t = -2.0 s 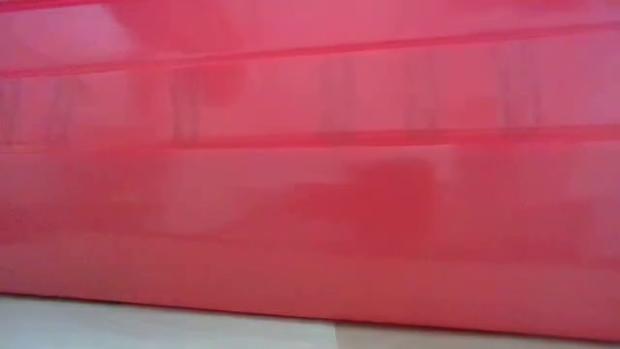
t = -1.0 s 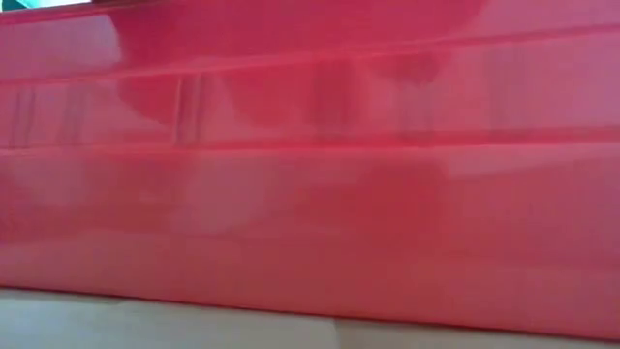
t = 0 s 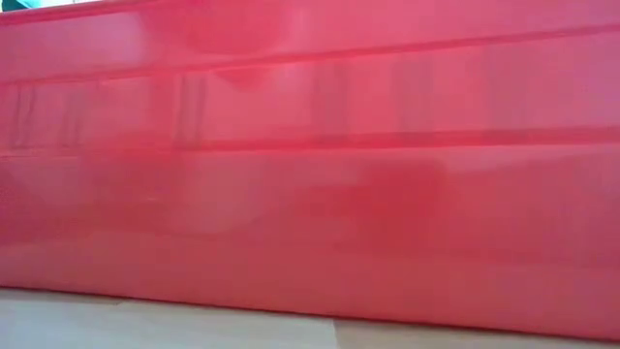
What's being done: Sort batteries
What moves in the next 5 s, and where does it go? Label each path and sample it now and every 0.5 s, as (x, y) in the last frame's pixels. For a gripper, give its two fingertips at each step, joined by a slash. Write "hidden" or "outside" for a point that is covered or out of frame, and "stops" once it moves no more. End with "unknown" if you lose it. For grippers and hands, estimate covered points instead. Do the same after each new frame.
red plastic bin: (321, 158) (321, 158) (321, 158) (324, 159) (328, 159) (335, 160) (356, 163) (368, 165) (382, 166) (390, 167) (394, 167)
left gripper: outside outside outside outside outside (215, 27)/(203, 2) outside (99, 64)/(46, 60) (186, 58)/(186, 37) (232, 70)/(256, 21) (193, 125)/(177, 59)

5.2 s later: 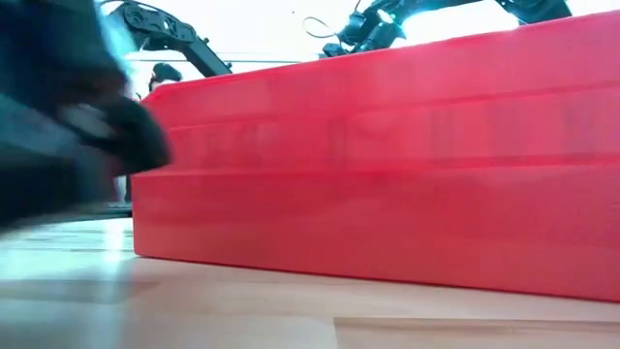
copper and black battery: hidden hidden (71, 217) (77, 217) (74, 218) (73, 218) (76, 217) (94, 212) (111, 207) hidden hidden
left gripper: (163, 155)/(118, 87) outside (134, 198)/(140, 194) (105, 203)/(121, 203) (60, 210)/(86, 214) (67, 215)/(92, 218) (76, 217)/(99, 220) (91, 213)/(109, 214) (106, 208)/(119, 209) (160, 178)/(170, 176) (244, 130)/(253, 125)

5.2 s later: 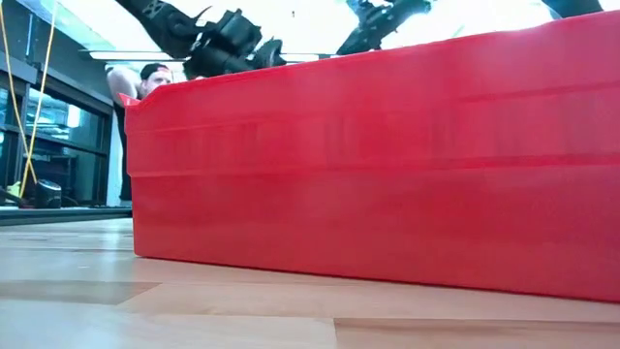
red plastic bin: (395, 167) (395, 167) (395, 167) (395, 167) (395, 167) (395, 167) (395, 167) (395, 165) (393, 162) (390, 159) (387, 157)
left gripper: (279, 111)/(289, 105) (329, 41)/(349, 34) (313, 48)/(324, 21) (287, 80)/(303, 61) (252, 123)/(277, 109) (230, 141)/(258, 130) (224, 147)/(253, 137) stops

